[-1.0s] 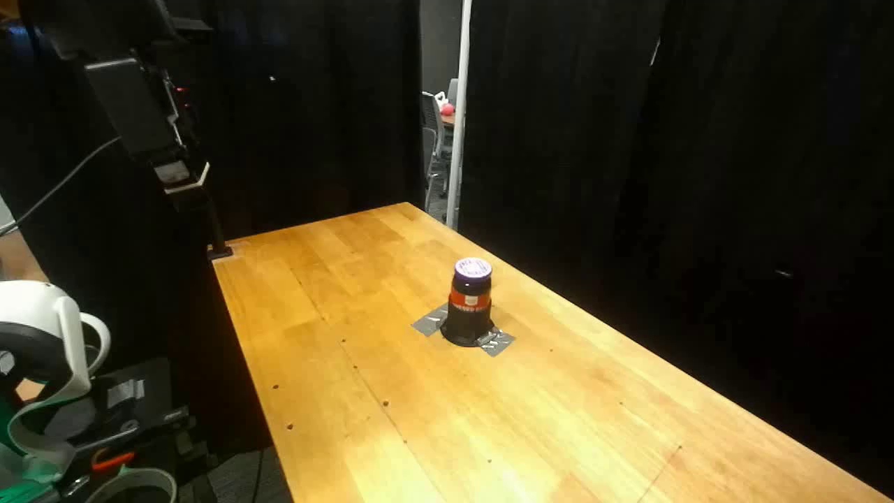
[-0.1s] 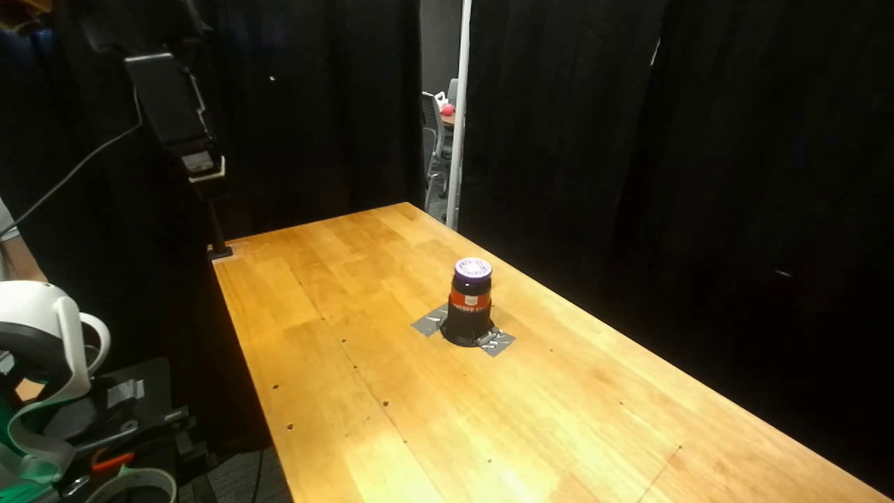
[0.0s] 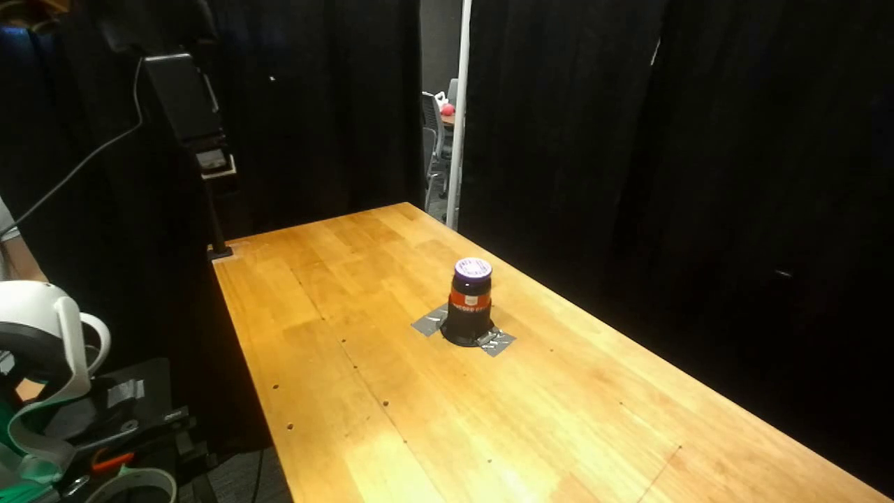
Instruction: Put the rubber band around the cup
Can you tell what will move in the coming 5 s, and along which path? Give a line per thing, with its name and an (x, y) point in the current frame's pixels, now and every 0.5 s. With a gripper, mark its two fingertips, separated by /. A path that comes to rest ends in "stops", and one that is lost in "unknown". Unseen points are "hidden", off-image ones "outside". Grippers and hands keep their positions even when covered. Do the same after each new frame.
thin tan rubber band: (221, 169) (329, 167) (427, 183) (457, 209) (484, 236) (494, 261) (493, 276) (483, 276) (467, 281) (462, 284) (455, 281)
gripper: (233, 192)/(231, 176) (345, 185)/(324, 171) (442, 198)/(414, 182) (479, 223)/(451, 205) (497, 253)/(470, 233) (505, 278)/(480, 256) (504, 293)/(480, 270) (488, 294)/(467, 270) (467, 301)/(446, 276) (459, 304)/(443, 285) (444, 296)/(440, 292)

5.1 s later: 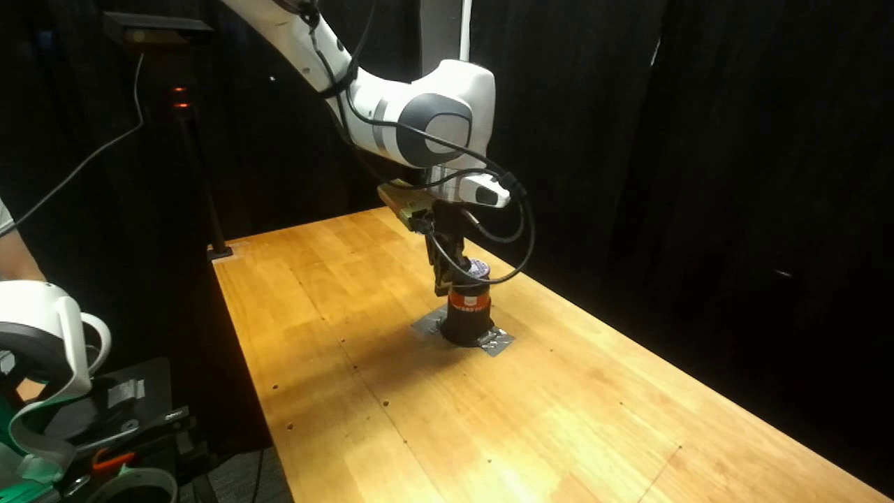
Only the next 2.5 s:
gripper: (442, 295)/(440, 293) (442, 297)/(440, 293) (448, 296)/(447, 293) (455, 290)/(454, 287) (438, 286)/(436, 282) (426, 282)/(425, 278)

